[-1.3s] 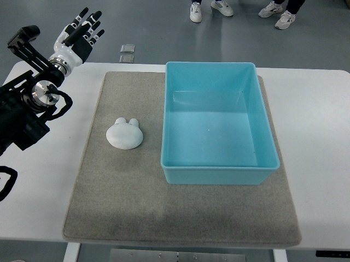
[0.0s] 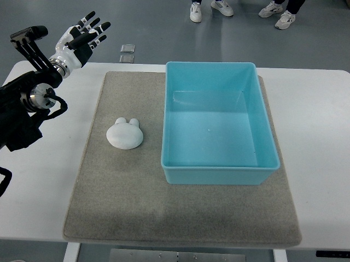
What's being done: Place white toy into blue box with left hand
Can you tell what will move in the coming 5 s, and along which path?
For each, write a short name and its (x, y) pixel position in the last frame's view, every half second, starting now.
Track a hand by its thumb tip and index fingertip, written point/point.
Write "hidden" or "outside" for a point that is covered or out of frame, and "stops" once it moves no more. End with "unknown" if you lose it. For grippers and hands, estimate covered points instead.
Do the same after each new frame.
white rabbit toy: (125, 134) (125, 134) (125, 134) (125, 134) (125, 134) (123, 133) (121, 131) (120, 126) (125, 103) (139, 74) (165, 72)
black and white robot hand: (108, 25)/(94, 13) (130, 50)/(123, 24) (139, 101)/(151, 62) (126, 133)/(152, 97) (120, 145)/(151, 112) (118, 142)/(144, 116) (117, 138)/(136, 118) (117, 131)/(129, 116) (123, 108)/(134, 93) (137, 80)/(147, 63) (162, 78)/(172, 61)

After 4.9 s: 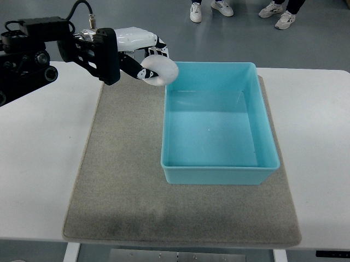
white rabbit toy: (160, 69) (188, 83) (199, 114) (200, 131) (202, 123) (206, 120) stops
black and white robot hand: (157, 75)/(166, 58) (185, 89)/(195, 72) (191, 102)/(213, 75) (185, 101)/(214, 65) (163, 68)/(178, 25) outside outside (89, 0)/(76, 0) (99, 3)/(86, 2) (106, 11)/(91, 8) (111, 16)/(95, 12)

